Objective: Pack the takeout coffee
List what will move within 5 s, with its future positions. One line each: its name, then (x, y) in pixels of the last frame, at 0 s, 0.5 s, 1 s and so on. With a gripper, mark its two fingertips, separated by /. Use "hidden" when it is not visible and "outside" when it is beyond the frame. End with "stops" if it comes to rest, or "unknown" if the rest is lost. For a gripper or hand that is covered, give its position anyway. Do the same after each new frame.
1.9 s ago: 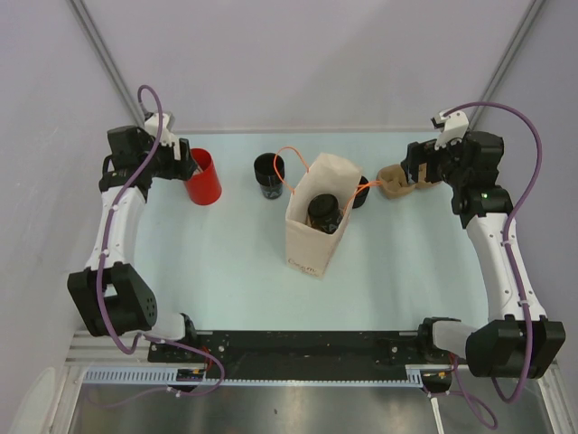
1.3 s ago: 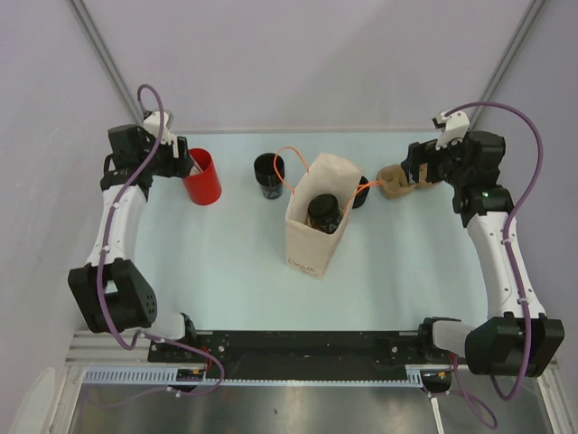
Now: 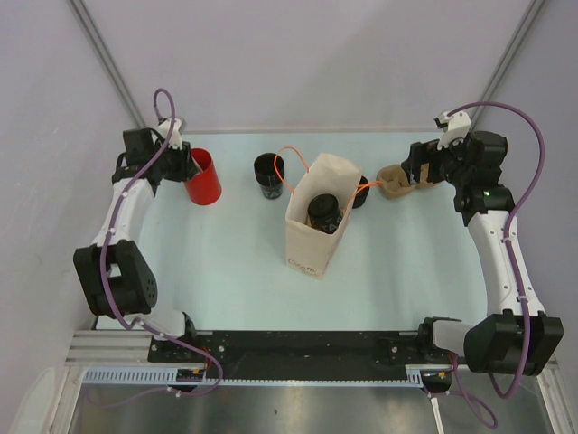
white wrapped straw: (187, 160) (187, 160) (187, 160) (187, 158) (192, 151) (205, 137) (219, 125) (252, 148) (283, 171) (296, 195) hidden
robot's left gripper: (189, 168)/(198, 169) (194, 169)/(201, 171) (195, 169)/(202, 170) (196, 168)/(198, 168) (193, 154)/(195, 154) (200, 135)/(201, 136) (204, 117)/(206, 118) (241, 139)/(241, 140) (271, 162)/(271, 163) (296, 190)/(296, 191) (306, 198)/(306, 199)

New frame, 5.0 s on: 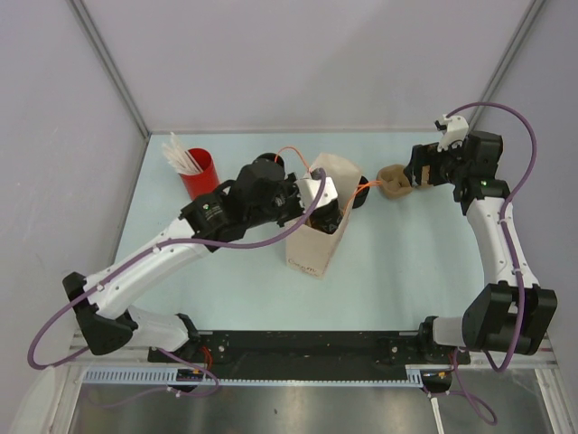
paper bag with orange handles: (321, 215) (321, 215) (321, 215) (321, 215) (321, 215) (321, 215) (320, 215) (319, 215) (312, 212) stops
black lidded coffee cup: (324, 214) (324, 214) (324, 214) (324, 214) (324, 214) (324, 214) (324, 214) (323, 213) (313, 209) (305, 207) (305, 207)
robot's left gripper: (305, 198)/(305, 199) (308, 202)/(309, 204) (311, 204)/(312, 208) (310, 198)/(316, 214) (283, 157)/(304, 191) (252, 132)/(281, 161) (267, 138)/(290, 162) (280, 150)/(280, 150) (270, 156)/(270, 156) (259, 149)/(276, 166) (209, 135)/(241, 156)

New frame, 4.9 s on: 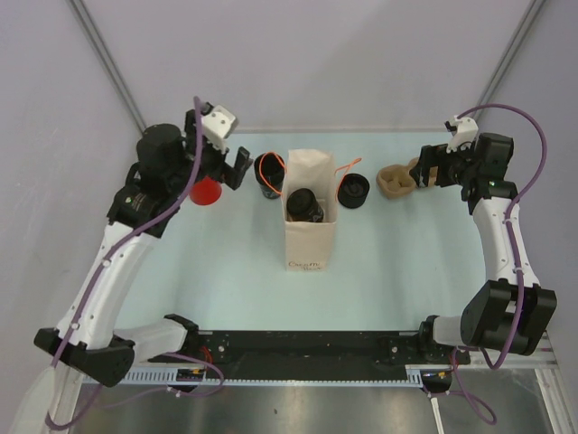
robot's left gripper: (220, 136)/(251, 159) (155, 142)/(190, 153) (160, 155)/(192, 164) (156, 154)/(190, 164) (157, 157)/(190, 165) (154, 158)/(187, 165) (154, 159)/(187, 165) (153, 159)/(186, 165) (129, 140)/(169, 148) (104, 128)/(152, 139) (107, 133)/(154, 142)
robot's right gripper: (412, 171)/(441, 165) (413, 171)/(441, 165) (411, 167)/(439, 152) (412, 154)/(440, 136) (424, 148)/(458, 137) (429, 144)/(464, 137) (429, 144)/(464, 137) (429, 144)/(464, 138) (444, 126)/(484, 118) (456, 115)/(502, 106) (456, 117)/(501, 110)

